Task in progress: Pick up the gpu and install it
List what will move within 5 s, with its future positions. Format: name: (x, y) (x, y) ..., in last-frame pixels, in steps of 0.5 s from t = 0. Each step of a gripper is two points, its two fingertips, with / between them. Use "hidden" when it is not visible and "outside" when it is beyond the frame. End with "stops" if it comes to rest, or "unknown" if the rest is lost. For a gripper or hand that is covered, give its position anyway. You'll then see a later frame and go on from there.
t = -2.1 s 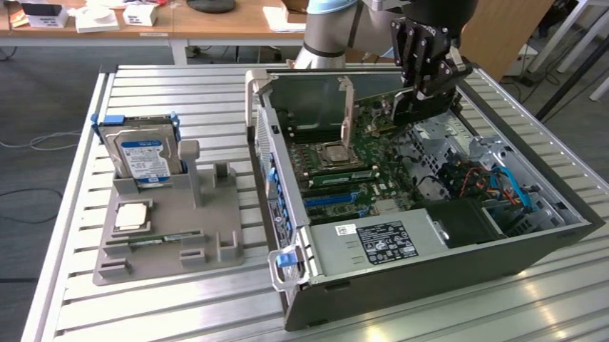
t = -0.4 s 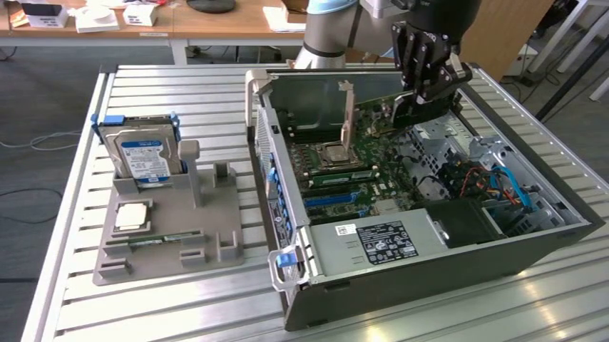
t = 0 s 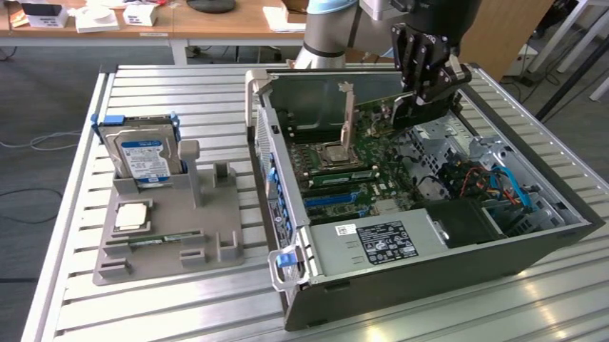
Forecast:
gripper: (407, 105)/(414, 113) (408, 105)/(414, 113) (409, 105)/(416, 112) (411, 105)/(417, 112) (413, 105)/(420, 112) (411, 105)/(418, 113) (402, 106)/(408, 114) (396, 107)/(402, 115) stops

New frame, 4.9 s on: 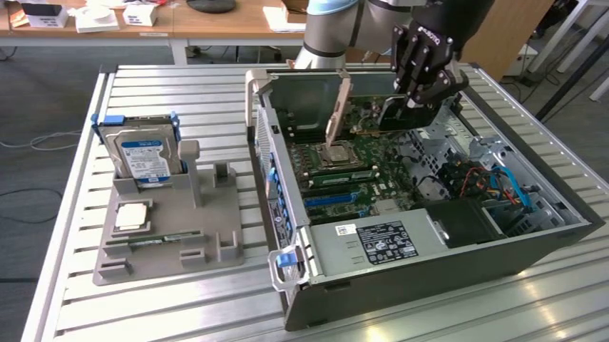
graphics card with metal bracket: (387, 114) (387, 114) (387, 114) (386, 115) (385, 117) (384, 120) (384, 122) (383, 124) (382, 126) (381, 131) (380, 134)
gripper: (396, 108)/(402, 116) (396, 108)/(401, 116) (396, 108)/(401, 116) (395, 110)/(401, 118) (394, 111)/(399, 119) (393, 115)/(398, 123) (392, 117)/(397, 125) (391, 118)/(396, 126) (390, 120)/(395, 128) (388, 125)/(393, 133) (386, 129)/(392, 137)

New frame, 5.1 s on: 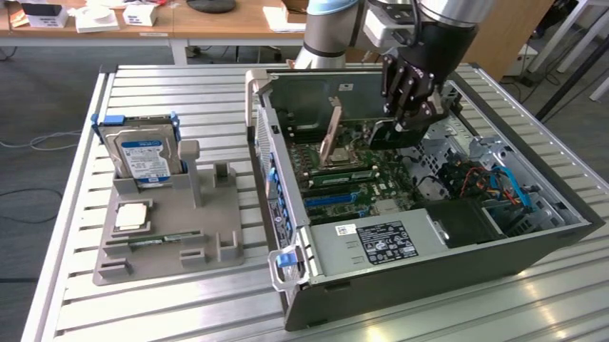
graphics card with metal bracket: (380, 135) (378, 137) (377, 140) (376, 142) (374, 144) (373, 146) (372, 149) (371, 151) stops
gripper: (386, 129)/(391, 137) (385, 131)/(390, 140) (384, 134)/(389, 142) (383, 137)/(388, 145) (382, 139)/(387, 147) (381, 141)/(386, 149) (380, 143)/(385, 151) (379, 145)/(384, 153) stops

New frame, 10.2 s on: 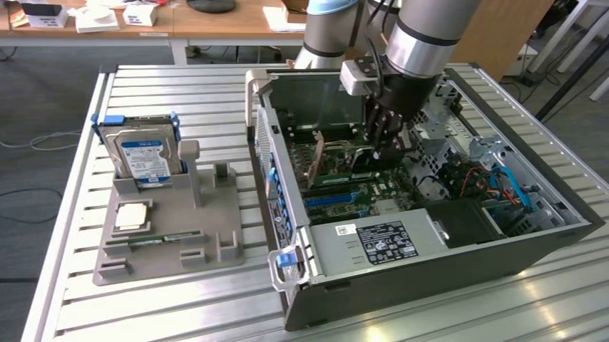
graphics card with metal bracket: (359, 160) (357, 161) (355, 161) (352, 162) (350, 164) stops
gripper: (367, 155)/(371, 163) (366, 156)/(370, 164) (363, 156)/(367, 164) (360, 157)/(364, 165) (358, 158)/(362, 166) stops

